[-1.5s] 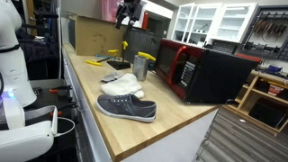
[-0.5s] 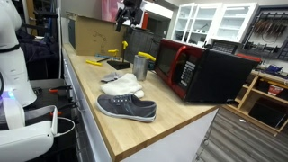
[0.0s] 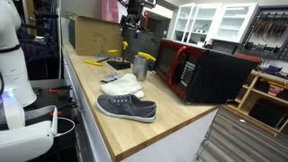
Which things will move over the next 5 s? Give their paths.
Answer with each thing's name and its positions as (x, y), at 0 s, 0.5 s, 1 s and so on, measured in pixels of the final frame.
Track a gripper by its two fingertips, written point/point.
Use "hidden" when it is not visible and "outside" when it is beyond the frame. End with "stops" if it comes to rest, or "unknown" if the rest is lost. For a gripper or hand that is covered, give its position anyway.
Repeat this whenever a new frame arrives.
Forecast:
gripper: (136, 38)/(124, 37) (139, 36)/(126, 34) (139, 34)/(126, 33) (136, 38)/(124, 36) (134, 37)/(122, 35) (132, 39)/(121, 36) (130, 40)/(120, 37) (133, 42)/(123, 40) (131, 43)/(121, 42) (131, 46)/(123, 45) (130, 45)/(127, 45)

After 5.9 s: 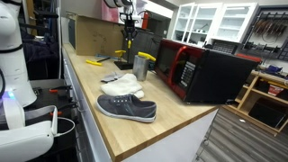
large yellow T-handle hex key: (129, 49) (127, 47) (125, 45) (126, 44) (126, 42) (127, 41) (129, 41) (129, 43) (130, 49) stops
black stand with small hex keys: (124, 63) (122, 62) (117, 60) (116, 60) (115, 60) (114, 59) (116, 60) (118, 62) stops
gripper: (131, 44)/(128, 44) (130, 42)/(127, 42) (127, 40)/(124, 40) (127, 38)/(124, 38) (127, 37)/(124, 37) (130, 37)/(127, 37) (130, 37)/(128, 37) (131, 39)/(129, 39) (137, 35)/(131, 36) (146, 34)/(135, 34) (141, 39)/(130, 37)

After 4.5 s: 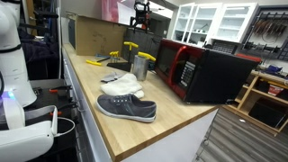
gripper: (146, 33)/(135, 34) (142, 38)/(130, 37) (138, 42)/(128, 40) (138, 40)/(127, 37) (134, 39)/(123, 36) (126, 37)/(116, 33) (126, 40)/(117, 37) (130, 43)/(121, 40) (131, 40)/(122, 38) (134, 43)/(125, 42) (134, 47)/(129, 47)

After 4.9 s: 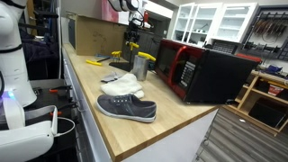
large yellow T-handle hex key: (132, 49) (132, 49) (130, 48) (128, 47) (127, 45) (127, 43) (127, 41) (128, 42) (129, 43) stops
black stand with small hex keys: (121, 63) (121, 63) (119, 63) (116, 62) (115, 62) (115, 61) (114, 59) (115, 59) (116, 60) (116, 62) (119, 63)
gripper: (134, 47)/(128, 46) (132, 47)/(130, 47) (131, 47)/(129, 47) (128, 46)/(126, 45) (128, 44)/(126, 44) (128, 40)/(127, 40) (127, 40)/(126, 39) (129, 39)/(127, 39) (129, 41)/(128, 41) stops

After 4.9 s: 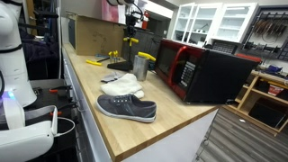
large yellow T-handle hex key: (130, 45) (130, 43) (130, 41) (129, 41) (124, 40) (121, 39) (119, 38) (120, 36) (126, 34) stops
black stand with small hex keys: (119, 63) (120, 61) (121, 60) (120, 58) (115, 58) (114, 59) stops
gripper: (131, 43)/(129, 43) (130, 40)/(128, 40) (132, 39)/(130, 40) (128, 38)/(127, 39) (124, 37)/(122, 38) (120, 37)/(118, 38) (118, 39)/(116, 39) (120, 33)/(118, 32) (127, 32)/(125, 32) stops

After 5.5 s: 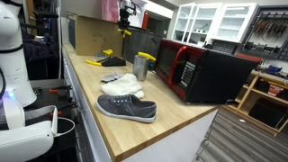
large yellow T-handle hex key: (124, 37) (122, 37) (122, 39) (121, 41) (121, 41) (121, 41) (121, 41) (121, 42) (121, 44) stops
gripper: (124, 34)/(123, 34) (123, 34)/(121, 35) (122, 37)/(121, 37) (122, 38)/(120, 38) (122, 39)/(120, 39) (121, 39)/(120, 39) (121, 39)/(120, 39) (121, 39)/(119, 39) (121, 43)/(120, 43) (122, 43)/(120, 43) (126, 39)/(120, 39)

